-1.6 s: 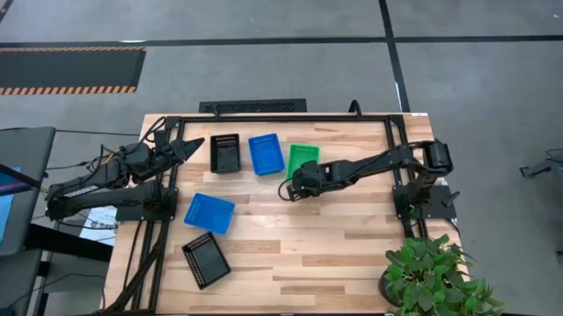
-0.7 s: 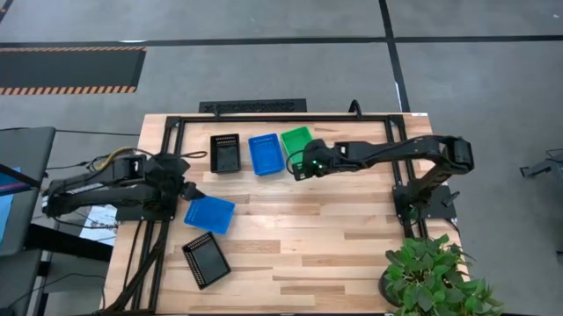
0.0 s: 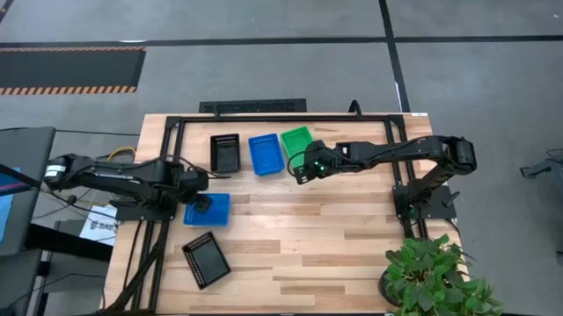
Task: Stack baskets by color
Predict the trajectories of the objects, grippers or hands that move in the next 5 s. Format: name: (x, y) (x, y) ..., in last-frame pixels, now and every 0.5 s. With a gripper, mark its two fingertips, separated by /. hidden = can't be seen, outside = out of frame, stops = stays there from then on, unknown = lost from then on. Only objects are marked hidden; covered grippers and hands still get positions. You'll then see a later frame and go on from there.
blue plastic basket: (208, 209) (226, 208) (245, 207) (249, 206) (249, 205) (248, 205) (249, 206) (258, 129) (264, 147) (267, 149) (268, 150)
robot's left gripper: (194, 199)/(205, 206) (210, 196)/(221, 204) (257, 200)/(261, 212) (259, 184)/(257, 200) (217, 141)/(224, 156) (196, 135)/(205, 146) (192, 138)/(201, 148) (186, 130)/(198, 138) (183, 126)/(195, 134) stops
robot's right gripper: (301, 172)/(306, 170) (301, 173)/(306, 171) (302, 180)/(306, 177) (290, 182)/(294, 179) (261, 196)/(265, 188) (260, 201)/(263, 193) (263, 196)/(263, 196) (271, 138)/(271, 138) (278, 151)/(278, 151) (280, 153)/(281, 153) (281, 154)/(283, 153)

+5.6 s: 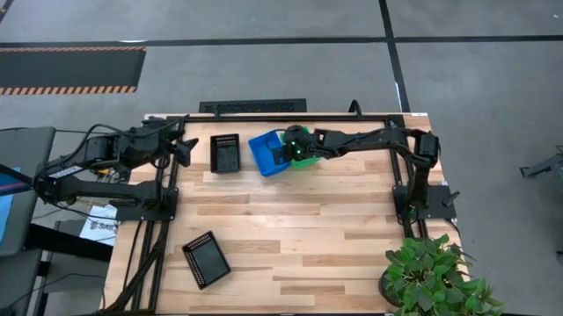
black plastic basket: (206, 260) (206, 260) (206, 260) (206, 260) (215, 241) (227, 216) (239, 192) (222, 134) (233, 116) (239, 114) (241, 110)
robot's left gripper: (185, 132)/(196, 140) (191, 174)/(199, 183) (195, 213)/(201, 224) (195, 228)/(203, 239) (199, 235)/(203, 241) (212, 228)/(212, 228) (225, 190)/(225, 190) (213, 144)/(213, 144) (221, 124)/(221, 124) (229, 120)/(229, 120) (228, 115)/(228, 115)
robot's right gripper: (278, 154)/(285, 152) (274, 146)/(281, 142) (278, 151)/(286, 147) (280, 153)/(287, 148) (281, 150)/(287, 146) (285, 145)/(291, 140) (281, 151)/(286, 146) (264, 130)/(270, 125) (258, 126)/(265, 122) (260, 119)/(267, 116) (260, 120)/(267, 117)

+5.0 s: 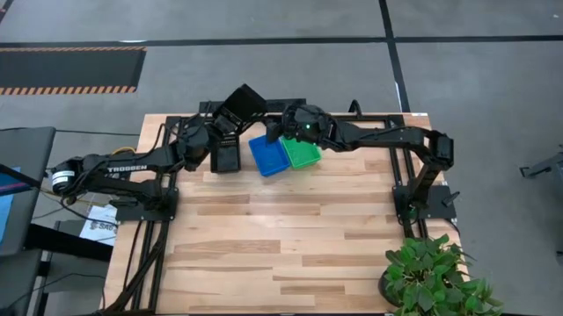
black plastic basket: (241, 110) (241, 112) (242, 111) (243, 110) (246, 110) (251, 109) (257, 105) (258, 104) (225, 139) (224, 149) (228, 152)
robot's left gripper: (228, 115)/(228, 115) (228, 115)/(228, 115) (226, 113)/(226, 113) (228, 114)/(228, 114) (233, 117)/(233, 117) (239, 121)/(239, 121) (242, 135)/(251, 138) (232, 142)/(234, 149) (180, 117)/(182, 122) stops
robot's right gripper: (260, 120)/(267, 117) (261, 117)/(268, 114) (261, 122)/(268, 117) (259, 114)/(266, 109) (263, 106)/(271, 103) (270, 102)/(270, 102) (272, 99)/(272, 99) (274, 95)/(274, 95) (236, 123)/(236, 123) (233, 138)/(234, 138) (236, 136)/(237, 135)

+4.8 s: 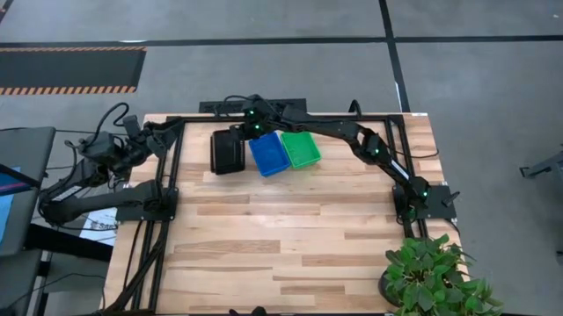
robot's right gripper: (236, 136)/(237, 136) (236, 136)/(237, 136) (233, 137)/(239, 136) (231, 136)/(239, 133) (232, 127)/(240, 125) (231, 136)/(238, 134) (227, 130)/(234, 127) (229, 131)/(234, 129) (245, 85)/(249, 80) (309, 84)/(312, 76) (344, 116)/(345, 109)

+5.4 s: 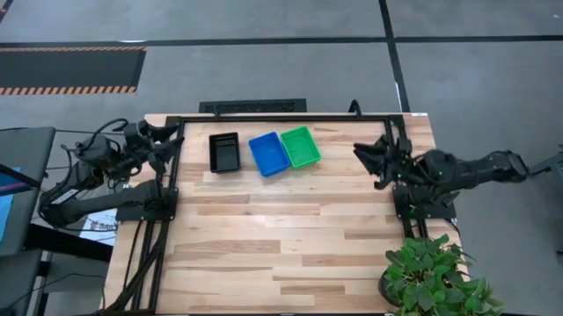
robot's left gripper: (179, 127)/(184, 137) (178, 129)/(182, 141) (196, 147)/(200, 156) (217, 160)/(219, 170) (220, 172)/(220, 183) (220, 171)/(220, 184) (221, 175)/(220, 189) stops
robot's right gripper: (354, 149)/(354, 143) (390, 140)/(390, 132) (378, 160)/(378, 152) (363, 172)/(363, 165) (357, 167)/(359, 161) stops

